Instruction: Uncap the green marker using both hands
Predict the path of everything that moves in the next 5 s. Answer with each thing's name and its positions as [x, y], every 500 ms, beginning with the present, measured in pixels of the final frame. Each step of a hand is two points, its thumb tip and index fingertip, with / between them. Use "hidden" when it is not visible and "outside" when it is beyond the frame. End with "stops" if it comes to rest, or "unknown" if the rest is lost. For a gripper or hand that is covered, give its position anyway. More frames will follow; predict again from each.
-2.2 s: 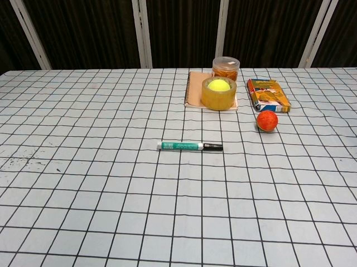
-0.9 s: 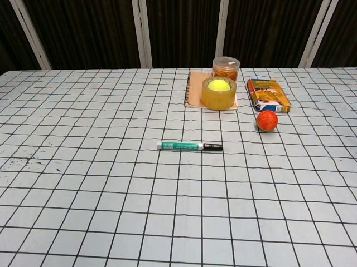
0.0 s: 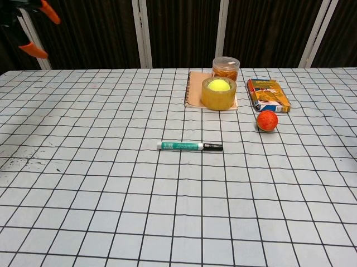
green and white marker: [182, 146] [182, 146] [182, 146] [182, 146] [182, 146] [182, 146] [182, 146] [182, 147] [180, 147] [182, 137] [186, 112]
black marker cap: [213, 147] [213, 147] [213, 147] [213, 147] [213, 147] [213, 147] [213, 147] [213, 148] [211, 149] [213, 138] [219, 111]
left robot hand: [46, 56]/[59, 22] [136, 76]/[150, 47] [168, 112]/[178, 89] [171, 136]/[177, 117] [178, 143]/[182, 128] [179, 149]/[183, 136] [181, 153]/[185, 139] [184, 156]/[188, 142] [183, 154]/[187, 142] [184, 144]/[187, 133] [188, 118]/[191, 107]

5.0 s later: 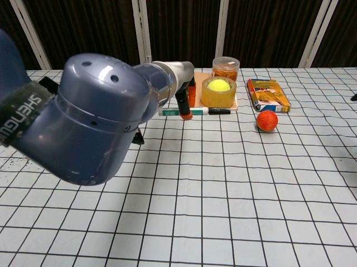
green and white marker: [186, 112] [195, 100] [215, 102] [222, 97] [220, 96] [220, 98] [221, 98] [221, 98] [211, 99] [194, 112] [175, 131]
black marker cap: [219, 111] [231, 100] [254, 101] [260, 96] [259, 94] [259, 97] [260, 96] [263, 96] [274, 102] [273, 118] [261, 136]
left robot hand: [188, 118]/[191, 107] [197, 107]/[201, 95] [219, 109]/[223, 97] [225, 104]/[229, 92] [224, 103]/[227, 91] [223, 106]/[227, 93] [224, 106]/[228, 93] [224, 105]/[227, 93] [213, 106]/[216, 94] [195, 119]/[198, 107] [175, 139]/[180, 127]
right robot hand: outside [301, 100]/[288, 60] [267, 102]/[259, 65] [259, 102]/[255, 79] [262, 104]/[262, 88] [263, 102]/[264, 89] [261, 101]/[263, 91] [261, 101]/[265, 92] [272, 107]/[275, 98] [271, 122]/[275, 113] [259, 141]/[263, 132]

